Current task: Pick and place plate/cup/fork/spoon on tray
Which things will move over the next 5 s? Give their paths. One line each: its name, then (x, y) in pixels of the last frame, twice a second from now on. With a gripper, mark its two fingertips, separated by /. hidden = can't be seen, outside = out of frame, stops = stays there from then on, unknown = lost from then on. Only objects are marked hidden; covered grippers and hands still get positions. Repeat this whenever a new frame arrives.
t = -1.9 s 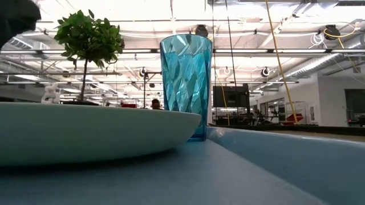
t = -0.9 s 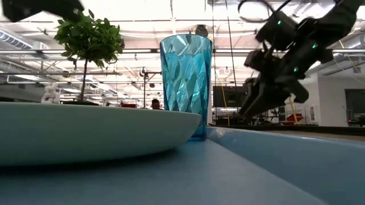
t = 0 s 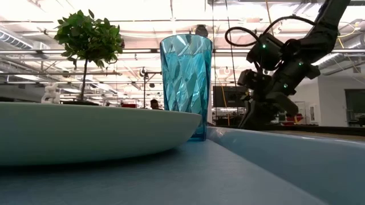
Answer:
teal plastic utensil: hidden (224, 79) (237, 34) (245, 7) hidden hidden hidden hidden hidden hidden hidden
robot's right gripper: (238, 122)/(238, 122) (229, 76)/(229, 76) (228, 13)/(228, 13) outside outside outside outside outside outside outside outside

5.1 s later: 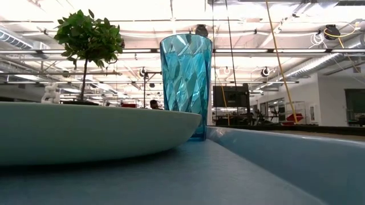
teal plastic utensil: hidden hidden hidden (168, 0) (172, 1) (177, 2) (174, 4) (175, 8) (177, 12) (178, 15) (175, 9)
robot's left gripper: outside outside outside outside outside outside outside outside (179, 3)/outside (183, 10)/(186, 9) (183, 7)/(185, 7)

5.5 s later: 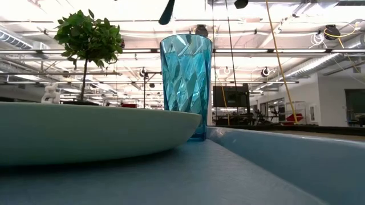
teal plastic utensil: (172, 3) (176, 6) (181, 6) (183, 5) (179, 6) (176, 7) (176, 5) (161, 2) hidden hidden (35, 47)

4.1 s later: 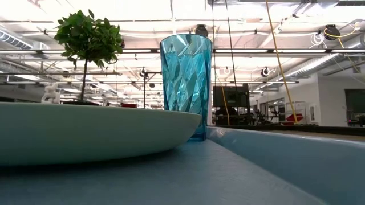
robot's left gripper: outside outside outside outside outside outside outside outside outside/(2, 51) (80, 25)/(80, 23) (104, 10)/(104, 10)

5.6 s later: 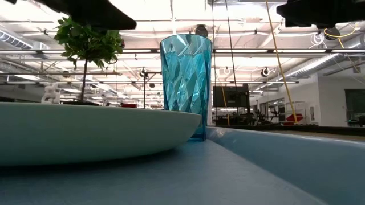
robot's left gripper: (135, 26)/(135, 26) (104, 41)/(104, 40) (101, 52)/(101, 52) (103, 58)/(102, 57) (103, 58)/(102, 57) (103, 58)/(102, 57) (103, 58)/(102, 57) (104, 56)/(103, 56) (105, 54)/(104, 53) (92, 56)/(92, 56) (78, 42)/(78, 42)
robot's right gripper: (272, 8)/(272, 8) (282, 30)/(282, 30) (292, 28)/(292, 28) (290, 28)/(290, 28) (289, 31)/(289, 31) (275, 41)/(275, 41) (277, 43)/(277, 43) (283, 41)/(283, 41) (287, 51)/(287, 51) stops

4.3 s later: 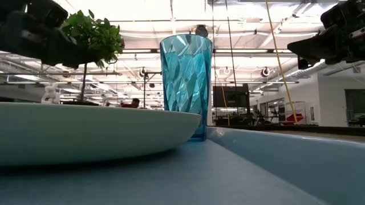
robot's left gripper: (100, 56)/(99, 55) (85, 53)/(85, 53) (78, 37)/(78, 37) (81, 42)/(81, 42) (87, 46)/(86, 46) (87, 49)/(86, 49) (87, 47)/(87, 47) stops

